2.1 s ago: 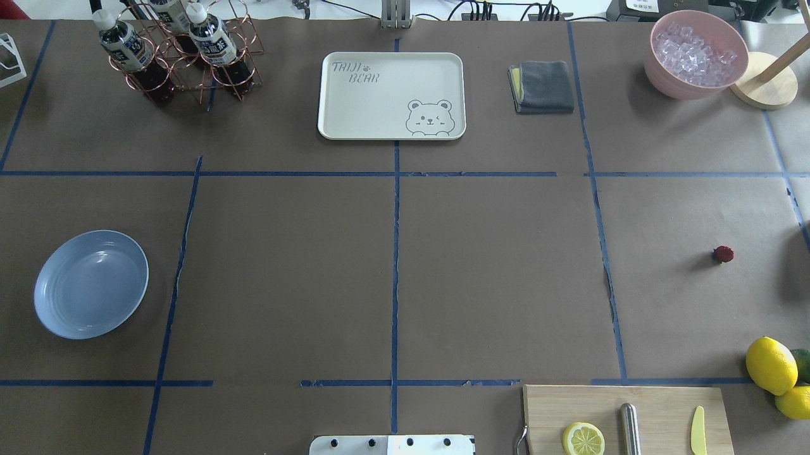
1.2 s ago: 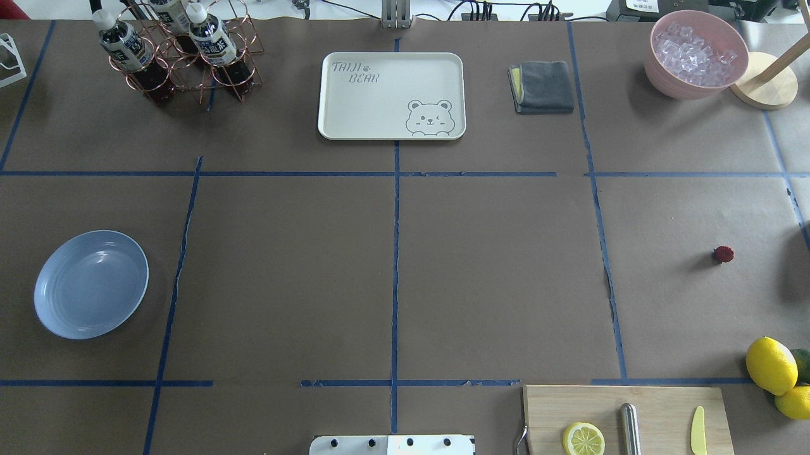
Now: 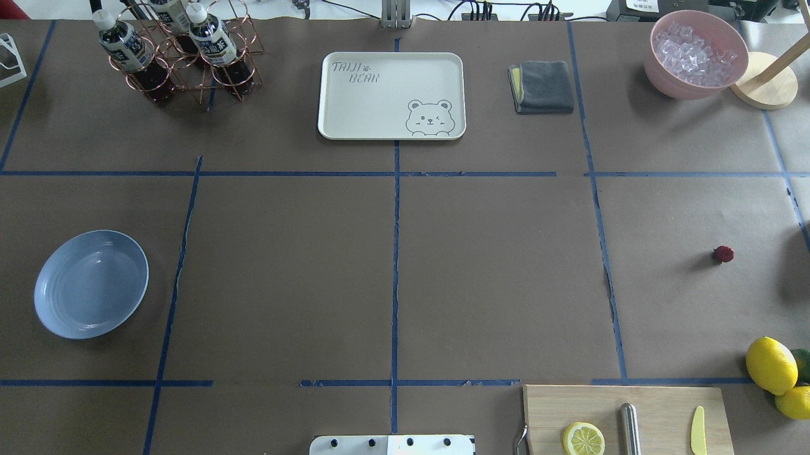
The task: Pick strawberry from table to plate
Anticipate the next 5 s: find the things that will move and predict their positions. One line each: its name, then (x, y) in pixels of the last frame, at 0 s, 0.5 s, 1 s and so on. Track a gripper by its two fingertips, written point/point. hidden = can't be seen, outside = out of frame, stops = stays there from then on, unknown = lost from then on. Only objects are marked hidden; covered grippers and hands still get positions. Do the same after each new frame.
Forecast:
blue plate: (91, 284) (91, 284) (91, 284) (101, 284) (143, 265) (238, 219) (369, 237) (383, 247) (392, 256) stops
robot's left gripper: outside (3, 231)/(30, 248) (41, 268)/(61, 273) (55, 279)/(68, 283) (87, 268)/(89, 268) (193, 215)/(195, 215) (322, 235)/(324, 235) (349, 257)/(351, 257) (306, 236)/(332, 240) (109, 143)/(151, 163) outside
robot's right gripper: outside outside outside outside outside outside outside outside outside (779, 150)/outside (725, 166)/(768, 153)

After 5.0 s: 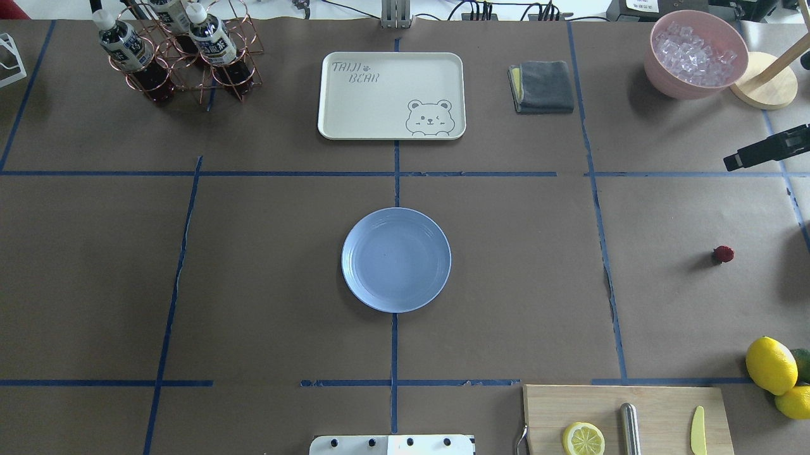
red strawberry: (723, 254) (723, 254) (723, 254) (723, 254) (723, 254) (708, 245) (613, 217) (478, 206) (414, 222) hidden hidden
robot's right gripper: (726, 166)/(769, 152) (710, 178)/(753, 164) (710, 207)/(754, 194) (706, 238)/(745, 225) (707, 251)/(735, 241) (711, 248)/(723, 244) (616, 201)/(628, 198) (461, 198)/(475, 197) (389, 235)/(403, 233) (387, 256)/(401, 254) (389, 223)/(424, 220)

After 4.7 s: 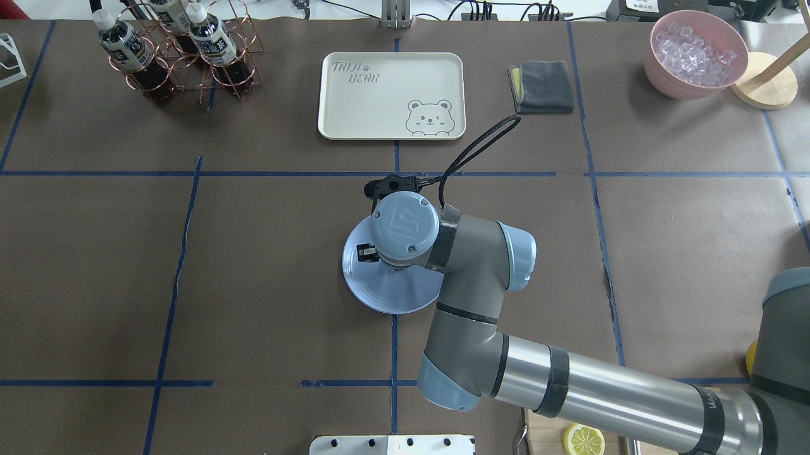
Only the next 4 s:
robot's right gripper: (387, 255)/(405, 252) (406, 195)/(452, 192) (579, 137)/(624, 124) (777, 140)/outside outside outside outside stops

